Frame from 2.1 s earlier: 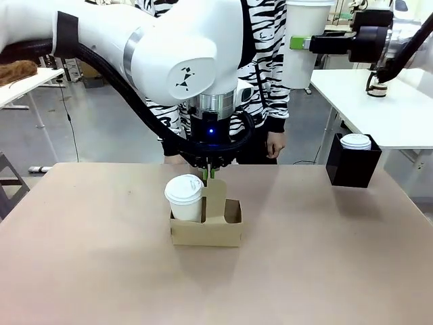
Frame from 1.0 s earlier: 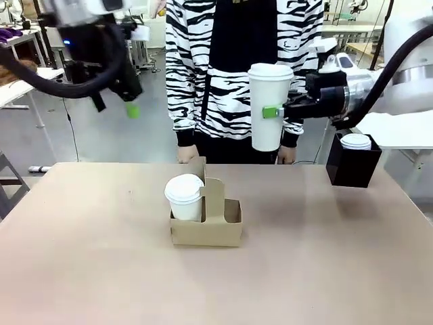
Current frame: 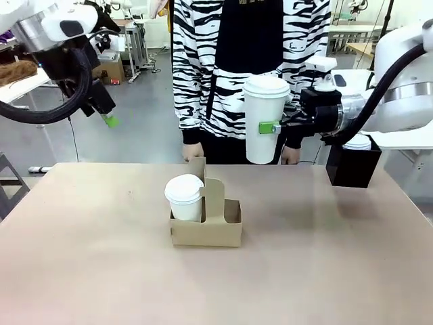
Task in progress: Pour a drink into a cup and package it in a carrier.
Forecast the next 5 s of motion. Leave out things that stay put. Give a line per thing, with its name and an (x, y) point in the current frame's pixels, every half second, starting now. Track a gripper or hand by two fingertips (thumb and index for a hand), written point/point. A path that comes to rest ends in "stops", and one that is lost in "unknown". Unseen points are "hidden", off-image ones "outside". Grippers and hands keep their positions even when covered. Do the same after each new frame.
white lidded paper cup: (265, 118) (244, 151) (236, 166) (232, 175) (229, 182) (227, 191) (228, 197) (227, 203) stops
robot's left gripper: (112, 124)/(92, 113) (68, 129)/(56, 117) (65, 135)/(58, 123) stops
robot's right gripper: (247, 116)/(258, 128) (227, 150)/(239, 166) (220, 164)/(232, 179) (216, 170)/(228, 185) (214, 178)/(225, 192) (214, 186)/(225, 200) (214, 194)/(227, 210) (217, 191)/(231, 208) (230, 179)/(244, 197) (263, 160)/(270, 176) (324, 141)/(321, 155)

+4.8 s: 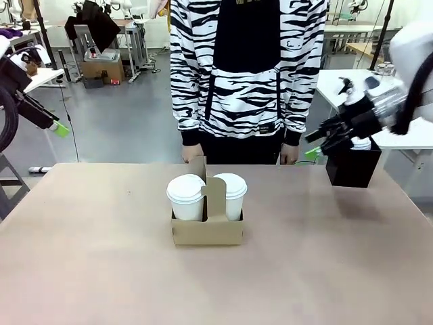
white lidded paper cup: (227, 204) (227, 204) (227, 204) (227, 204) (239, 179) (264, 146) (309, 100) (356, 89) (384, 88) (397, 87) (401, 85)
white lidded paper cup: (188, 204) (188, 204) (188, 204) (188, 204) (202, 179) (236, 147) (299, 105) (346, 89) (364, 84) (380, 85) (385, 85)
brown cardboard cup carrier: (208, 212) (208, 212) (208, 212) (208, 212) (220, 187) (249, 154) (302, 110) (348, 94) (373, 90) (388, 89) (392, 88)
hand on the left: (202, 160)/(195, 165) (204, 157)/(197, 164) (216, 137)/(208, 139) (210, 151)/(194, 160) (226, 138)/(215, 143) (259, 113)/(251, 118) (315, 72)/(309, 79) (369, 61)/(365, 66) (397, 59)/(393, 64) (411, 57)/(407, 62) (381, 80)/(380, 85)
hand on the right: (282, 162)/(286, 165) (282, 162)/(286, 165) (281, 162)/(285, 165) (279, 162)/(284, 164) (271, 145)/(275, 148) (268, 129)/(271, 132) (272, 113)/(275, 116) outside outside outside outside
robot's right gripper: (301, 144)/(301, 158) (346, 153)/(338, 164) stops

